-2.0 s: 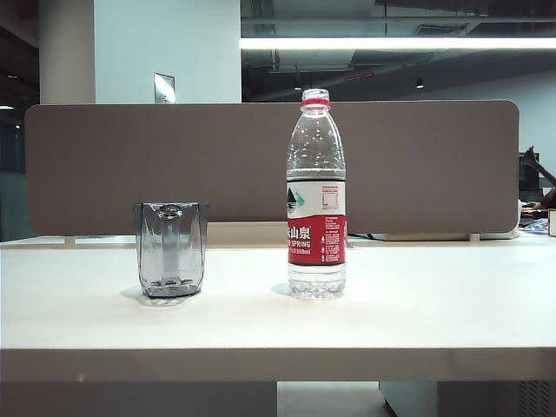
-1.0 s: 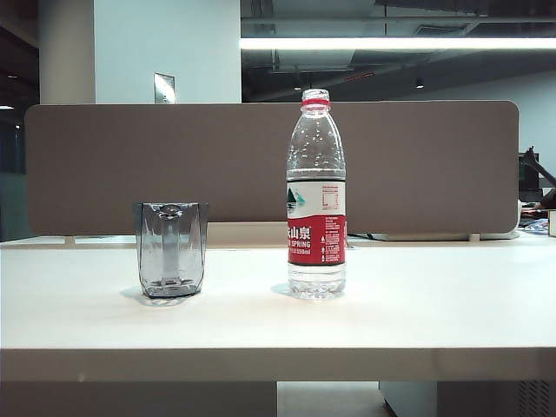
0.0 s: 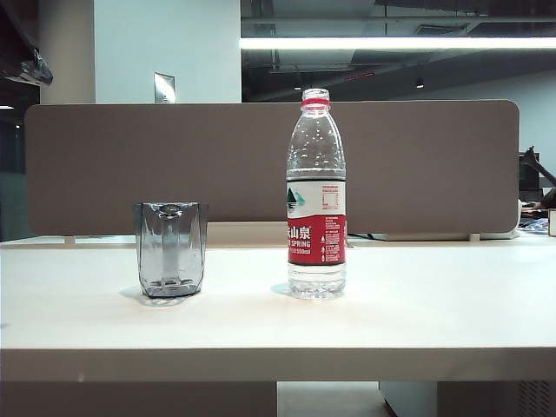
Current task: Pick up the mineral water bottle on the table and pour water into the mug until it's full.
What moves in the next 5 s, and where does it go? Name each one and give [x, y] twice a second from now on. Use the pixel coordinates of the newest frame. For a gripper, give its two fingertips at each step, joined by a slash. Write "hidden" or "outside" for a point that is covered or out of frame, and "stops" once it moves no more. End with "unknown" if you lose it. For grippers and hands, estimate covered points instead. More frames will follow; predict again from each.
robot's left gripper: [49, 82]/[49, 82] [48, 59]/[48, 59] [48, 61]/[48, 61] [55, 85]/[55, 85] [60, 82]/[60, 82] stops
robot's right gripper: outside outside [502, 37]/[521, 41] outside [441, 66]/[463, 71] [397, 218]/[419, 217] [351, 250]/[389, 252] [309, 213]/[371, 219] [285, 228]/[343, 232] [280, 229]/[334, 233] [299, 230]/[338, 233]

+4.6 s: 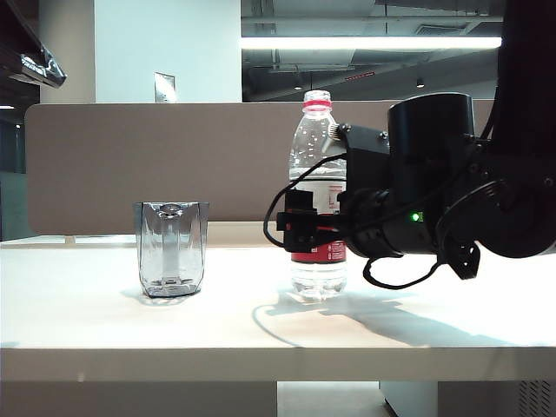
clear water bottle with red label: [318, 195] [310, 195] [302, 195] [294, 202] [287, 200] [284, 193] [283, 189] [283, 181] [283, 181] [283, 175] [279, 166]
robot's right gripper: [286, 229]/[340, 233] [305, 231]/[332, 233] [295, 233]/[323, 228] [295, 239]/[316, 221] [300, 236]/[314, 212] [301, 216]/[309, 190] [304, 209]/[306, 182] [307, 196]/[305, 168] [310, 192]/[305, 165] [308, 188]/[303, 160] [301, 178]/[297, 150]

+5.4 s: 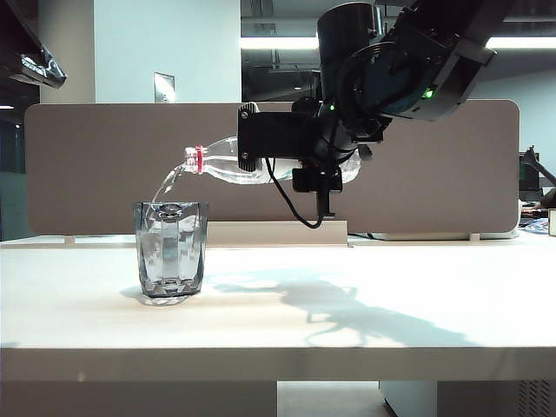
clear water bottle with red label: [275, 160] [278, 150] [277, 158] [285, 169] [280, 166] [276, 163] [276, 163] [276, 164] [271, 160] [263, 150] [276, 147]
robot's right gripper: [299, 177]/[299, 148] [289, 183]/[306, 161] [283, 184]/[302, 165] [311, 190]/[312, 162] [307, 179]/[306, 151] [303, 178]/[301, 149] [303, 178]/[301, 149] [303, 178]/[301, 149] [302, 177]/[298, 149] [288, 176]/[293, 148] [275, 181]/[301, 169]

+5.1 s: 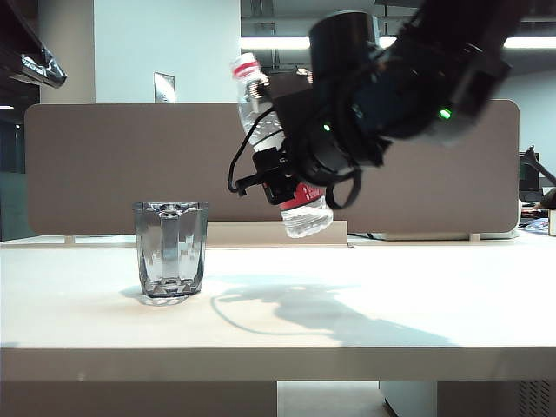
clear water bottle with red label: [279, 147] [300, 172] [304, 189] [301, 194] stops
robot's right gripper: [274, 183]/[301, 173] [286, 197]/[317, 201] [283, 229]/[315, 231] [271, 256]/[329, 250] [307, 231]/[372, 223] [432, 197]/[436, 196] [486, 226]/[489, 226] outside outside outside outside

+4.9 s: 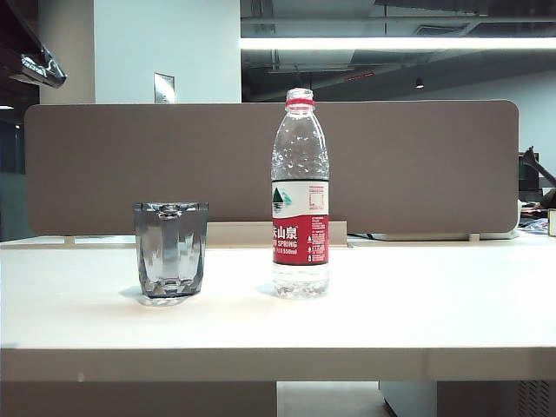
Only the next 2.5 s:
robot's left gripper: [60, 83]/[60, 83] [60, 83]/[60, 83] [60, 83]/[60, 83] [60, 83]/[60, 83] outside outside

